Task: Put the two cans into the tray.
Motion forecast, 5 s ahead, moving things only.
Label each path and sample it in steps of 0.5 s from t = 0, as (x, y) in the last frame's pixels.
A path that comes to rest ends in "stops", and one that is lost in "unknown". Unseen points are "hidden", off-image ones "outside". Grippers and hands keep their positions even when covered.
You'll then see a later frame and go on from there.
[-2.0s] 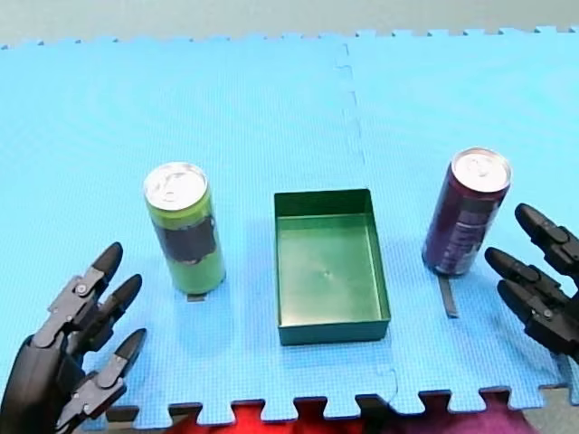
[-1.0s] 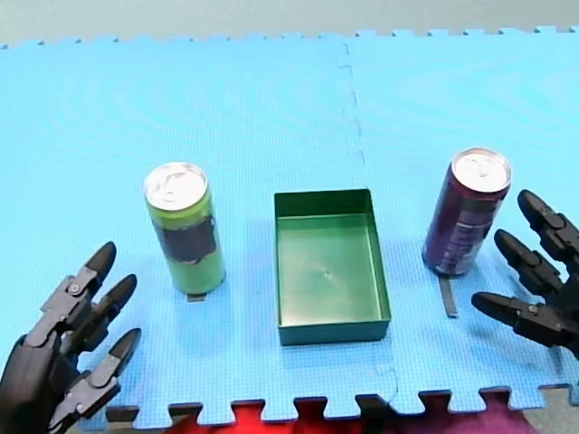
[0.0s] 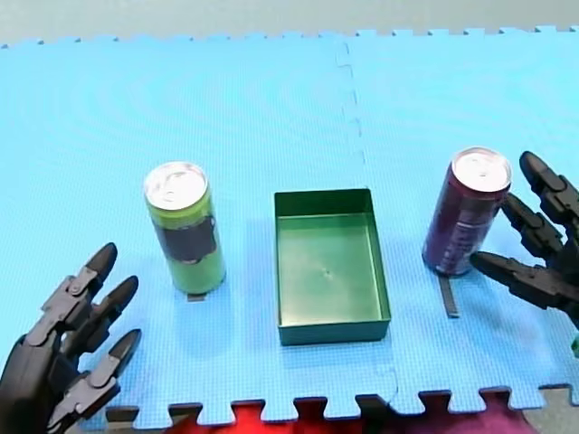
purple drink can: (465, 212) (465, 212) (465, 212) (465, 212) (464, 212) (462, 211) (460, 210) (456, 211) (451, 214) (456, 202) (453, 179)
robot's right hand: (491, 227) (475, 223) (462, 222) (460, 223) (457, 215) (452, 208) (448, 207) (431, 213) (426, 220) (434, 215) (422, 174)

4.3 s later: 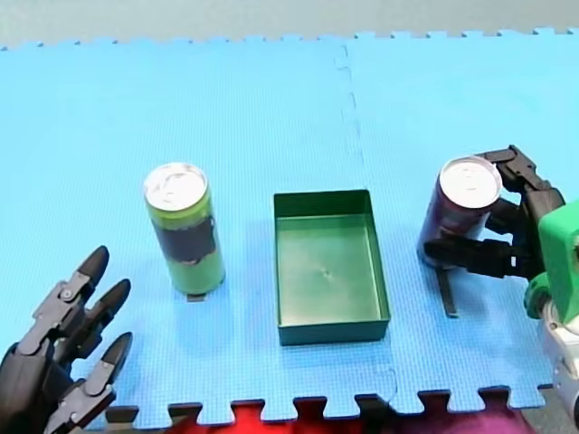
purple drink can: (457, 212) (454, 189) (451, 166) (445, 154) (423, 139) (400, 126) (365, 133) (334, 147) (334, 158) (338, 166) (339, 178)
robot's left hand: (115, 309) (116, 307) (123, 306) (129, 306) (132, 306) (133, 306) (129, 305) (128, 304) (128, 306) (126, 309) (121, 310)
robot's right hand: (431, 217) (427, 199) (420, 167) (416, 159) (389, 136) (370, 134) (329, 141) (303, 165) (306, 168) (313, 180) (313, 196)

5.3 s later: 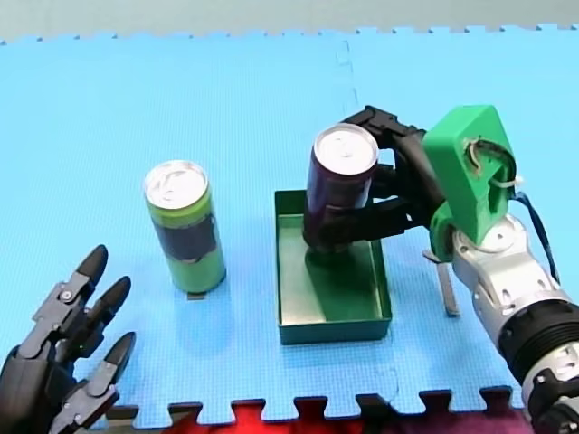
purple drink can: (338, 188) (341, 197) (344, 201) (347, 202) (352, 203) (356, 201) (356, 203) (355, 204) (351, 202) (347, 199) (346, 199)
robot's left hand: (118, 310) (116, 311) (120, 315) (122, 317) (123, 318) (124, 318) (127, 318) (129, 317) (129, 318) (126, 316) (126, 314)
robot's right hand: (314, 202) (317, 209) (320, 213) (324, 214) (329, 214) (332, 212) (333, 214) (332, 216) (332, 217) (333, 211) (334, 213)

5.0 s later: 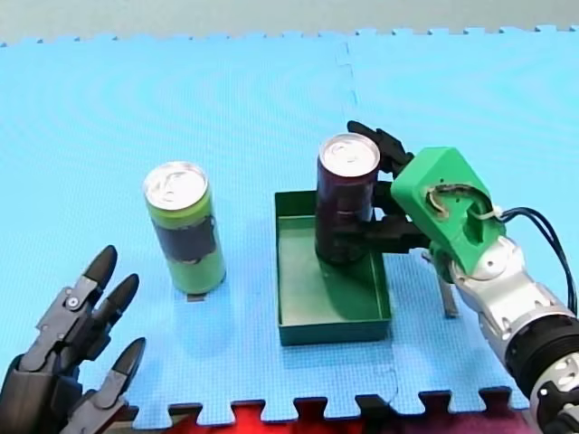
robot's left hand: (126, 314) (126, 312) (126, 311) (125, 312) (126, 311) (125, 312) (119, 311) (112, 310) (103, 310) (94, 280) (97, 251)
robot's right hand: (334, 213) (339, 214) (344, 216) (347, 216) (375, 166) (378, 166) (428, 187) (443, 199) (446, 221) (435, 249) (429, 252)

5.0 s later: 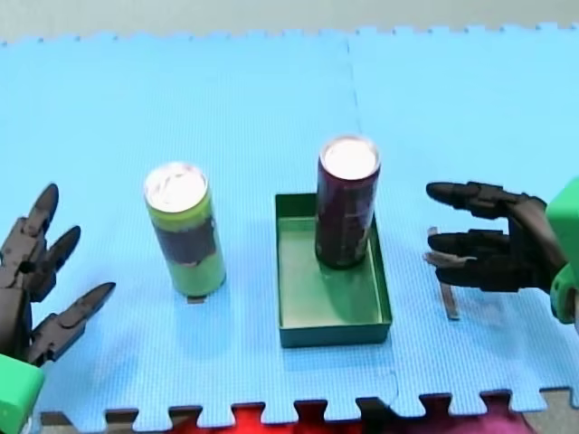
robot's left hand: (96, 248) (100, 235) (127, 244) (142, 254) (140, 245) (143, 242) (152, 243) (163, 224) (163, 223) (169, 221) (177, 218)

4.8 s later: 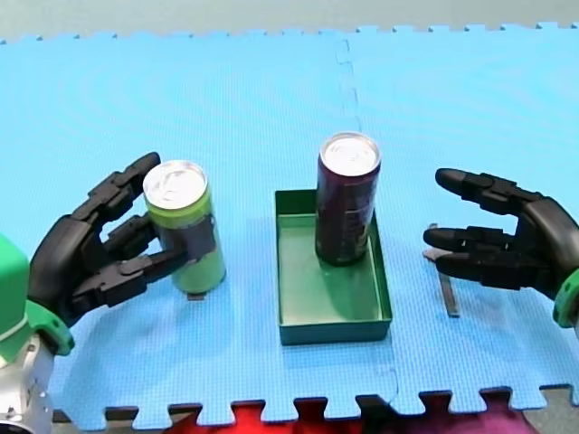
green drink can: (185, 229) (185, 229) (185, 229) (185, 229) (190, 229) (194, 228) (196, 227) (196, 227) (199, 226) (202, 224) (206, 221)
robot's left hand: (173, 220) (179, 221) (182, 227) (182, 228) (188, 224) (195, 219) (195, 219) (196, 221) (198, 222) (202, 217) (199, 211)
robot's right hand: (430, 245) (430, 245) (431, 243) (431, 242) (431, 242) (432, 242) (433, 242) (435, 242) (437, 241) (440, 239) (440, 237)

